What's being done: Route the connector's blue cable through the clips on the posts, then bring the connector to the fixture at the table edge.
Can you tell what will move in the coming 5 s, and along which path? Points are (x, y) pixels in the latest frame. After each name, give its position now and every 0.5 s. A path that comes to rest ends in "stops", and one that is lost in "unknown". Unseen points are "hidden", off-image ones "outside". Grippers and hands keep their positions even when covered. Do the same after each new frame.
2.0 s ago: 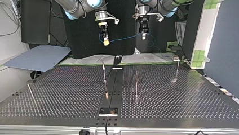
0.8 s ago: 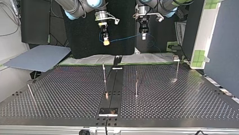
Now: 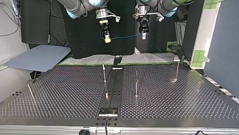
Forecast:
blue cable with connector: (134, 36) (135, 34) (134, 31) (134, 34) (134, 39) (132, 48) (132, 57) (133, 64) (132, 68) (132, 71) (131, 73)
robot's left gripper: (144, 39) (144, 38) (142, 33) (143, 33) (145, 41) (149, 50) (156, 62) (158, 72) (156, 76) (155, 80) (154, 81)
robot's right gripper: (108, 40) (109, 36) (109, 36) (108, 38) (107, 44) (100, 56) (101, 61) (102, 66) (103, 71) (102, 73) (100, 75)

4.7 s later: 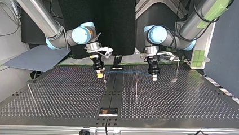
blue cable with connector: (131, 72) (131, 74) (130, 76) (129, 78) (129, 78) (129, 78) (130, 78) (130, 78) stops
robot's left gripper: (155, 80) (152, 82) (153, 87) (153, 92) (154, 92) (154, 91) (154, 87) (153, 84) (148, 75) (147, 66) (142, 67)
robot's right gripper: (101, 74) (99, 76) (98, 80) (96, 86) (96, 87) (96, 86) (97, 86) (98, 85) stops

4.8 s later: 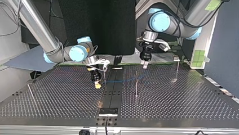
robot's left gripper: (144, 66) (143, 70) (143, 69) (143, 69) (137, 70) (126, 69) (115, 68) (120, 68) (124, 70) (123, 77) (123, 78)
robot's right gripper: (99, 84) (99, 84) (99, 84) (99, 84) (94, 84) stops

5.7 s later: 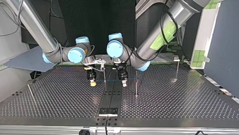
blue cable with connector: (129, 79) (129, 79) (129, 78) (129, 78) (129, 79) (129, 79) (129, 78) (129, 76) (129, 74) (129, 72) (129, 69)
robot's left gripper: (125, 84) (126, 83) (126, 83) (125, 83) (126, 83) (126, 83) (126, 82) (126, 80) (124, 76) (123, 71) (123, 67)
robot's right gripper: (94, 82) (94, 82) (94, 81) (94, 81) (93, 81) (93, 81) (93, 81) (93, 80) (95, 78) (95, 76) (98, 69)

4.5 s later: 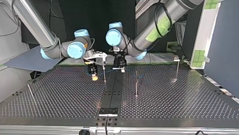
blue cable with connector: (129, 72) (129, 69) (129, 67) (128, 65) (127, 65) (126, 64) (125, 65) (124, 66) (123, 67) (123, 69) (123, 69)
robot's left gripper: (123, 71) (123, 67) (123, 63) (121, 59) (119, 58) (117, 56) (115, 59) (115, 59) (113, 61) (113, 63) (113, 65)
robot's right gripper: (95, 76) (98, 69) (100, 63) (99, 61) (97, 55) (93, 57) (90, 59) (89, 59) (88, 61) (87, 63) (86, 65)

